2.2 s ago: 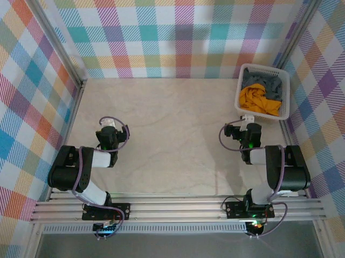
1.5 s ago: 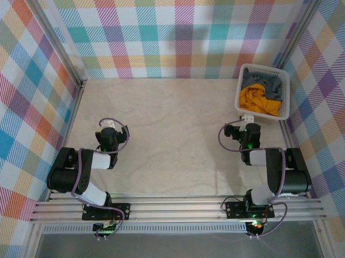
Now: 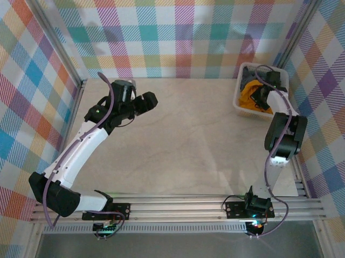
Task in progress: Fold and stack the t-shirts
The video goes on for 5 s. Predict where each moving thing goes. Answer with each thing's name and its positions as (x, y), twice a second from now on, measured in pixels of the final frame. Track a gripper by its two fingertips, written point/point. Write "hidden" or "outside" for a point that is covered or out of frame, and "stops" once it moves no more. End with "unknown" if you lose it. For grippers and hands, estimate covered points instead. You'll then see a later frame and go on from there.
orange t-shirt: (256, 98) (249, 52) (210, 88) (172, 124) (167, 129) (172, 126) (172, 123) (163, 131) stops
robot's left gripper: (140, 106)/(154, 100) (137, 109)/(151, 102) (119, 113)/(135, 105) (127, 146)/(141, 141) (135, 150)/(142, 146) (129, 132)/(130, 132) (121, 114)/(121, 114) (116, 150)/(123, 142) (124, 146)/(131, 138) (135, 112)/(143, 106) (146, 106)/(158, 102)
robot's right gripper: (257, 100)/(257, 101) (251, 54)/(251, 54) (178, 111)/(191, 109) (188, 126)/(199, 128) (184, 139)/(193, 141) (196, 127)/(196, 127) (206, 102)/(206, 102) (205, 131)/(214, 133) (208, 125)/(218, 129) (202, 116)/(211, 119) (201, 115)/(210, 118)

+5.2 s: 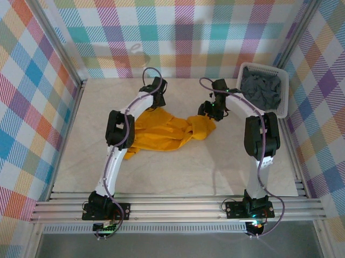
orange t-shirt: (163, 131) (160, 125) (158, 119) (156, 115) (155, 118) (155, 120) (155, 123) (156, 123) (156, 117) (156, 103) (163, 112)
robot's left gripper: (148, 105)/(158, 103) (142, 106)/(142, 106) (127, 74)/(128, 74) (132, 73)/(132, 73) (119, 84)/(120, 84) (120, 86)/(120, 86) (122, 86)/(122, 85) (121, 89)/(121, 88) (112, 73)/(113, 73) (95, 49)/(95, 49) (117, 137)/(117, 136)
robot's right gripper: (201, 115)/(210, 118) (201, 114)/(210, 118) (203, 109)/(211, 112) (197, 109)/(204, 114) (180, 121)/(189, 126) (191, 126)/(191, 126) (186, 107)/(194, 112) (187, 124)/(187, 124) (195, 87)/(195, 87) (216, 88)/(217, 88) (223, 125)/(228, 129)

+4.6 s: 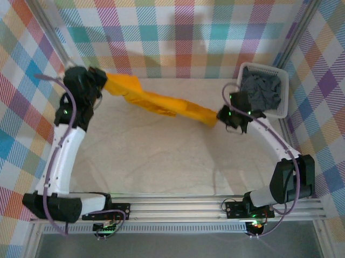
orange t-shirt: (156, 99) (165, 116) (168, 122) stops
robot's left gripper: (100, 71)/(101, 71) (116, 137)/(116, 137) (116, 136)/(116, 136) (116, 135)/(117, 135) (117, 134)/(117, 134) stops
robot's right gripper: (220, 115)/(223, 117) (216, 118)/(221, 122) (207, 114)/(212, 119) (206, 110)/(210, 116) (206, 116)/(210, 122) (208, 115)/(210, 120) (207, 114)/(210, 120) (209, 118)/(210, 121) (213, 126)/(214, 126) (213, 124)/(214, 127) (210, 121)/(212, 126)

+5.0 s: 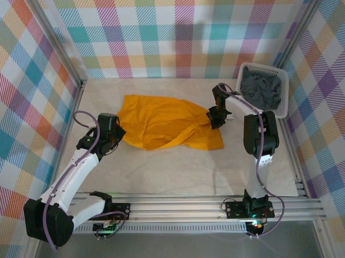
orange t-shirt: (168, 122) (169, 121) (174, 118) (173, 111) (168, 96) (163, 112) (170, 105) (159, 58) (159, 93) (159, 120) (165, 121)
white plastic basket: (261, 91) (261, 91) (271, 93) stops
grey t-shirt: (260, 90) (260, 90) (267, 92) stops
robot's left gripper: (118, 132)/(118, 132) (118, 132)/(119, 131) (121, 128)/(121, 128) (116, 95)/(116, 94) (92, 70)/(92, 70) (92, 41)/(92, 41) (112, 48)/(112, 48) (89, 44)/(89, 44) (123, 140)/(129, 131) (121, 131)/(122, 128) (129, 144)/(131, 142)
robot's right gripper: (210, 121)/(212, 126) (213, 116)/(213, 116) (224, 114)/(224, 114) (217, 86)/(217, 86) (247, 61)/(247, 61) (238, 57)/(238, 57) (219, 48)/(219, 49) (250, 46)/(250, 46) (236, 125)/(241, 133) (205, 118)/(211, 122) (209, 122)/(214, 125)

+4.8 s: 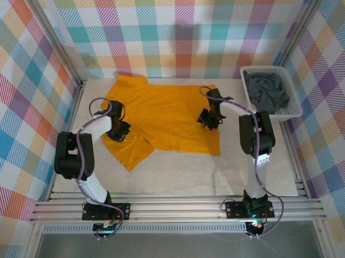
orange t-shirt: (159, 120) (173, 123) (173, 123) (172, 124) (171, 124) (171, 125) (171, 125) (171, 127) (172, 122) (172, 116) (172, 114)
robot's left gripper: (124, 137)/(126, 135) (136, 152)/(139, 150) (124, 164)/(129, 158) (106, 184)/(109, 175) (127, 178)/(134, 171) (128, 175)/(128, 175) (128, 171)/(128, 171) (128, 175)/(128, 175) (134, 161)/(134, 161) (132, 117)/(133, 117) (130, 109)/(130, 109)
robot's right gripper: (200, 123)/(205, 127) (221, 121)/(226, 125) (219, 120)/(226, 125) (222, 144)/(230, 151) (222, 141)/(229, 148) (230, 143)/(237, 150) (234, 154)/(238, 160) (237, 157)/(237, 157) (238, 155)/(238, 155) (236, 129)/(236, 129) (235, 124)/(235, 124)

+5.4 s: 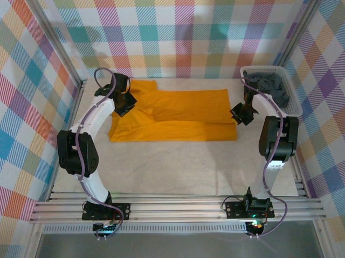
orange t-shirt: (172, 114) (172, 113) (172, 113) (172, 114) (170, 131) (169, 141) stops
robot's left gripper: (129, 107)/(130, 107) (128, 108)/(130, 106) (119, 124)/(124, 119) (120, 136)/(122, 134) (115, 159)/(116, 157) (122, 136)/(126, 133) (147, 139)/(151, 138) (147, 139)/(151, 139) (148, 139)/(149, 139) (151, 136)/(151, 136) (155, 139)/(155, 139)
robot's right gripper: (235, 122)/(235, 122) (233, 117)/(234, 118) (233, 121)/(238, 126) (223, 131)/(226, 133) (225, 153)/(229, 157) (210, 136)/(216, 140) (200, 125)/(205, 129) stops

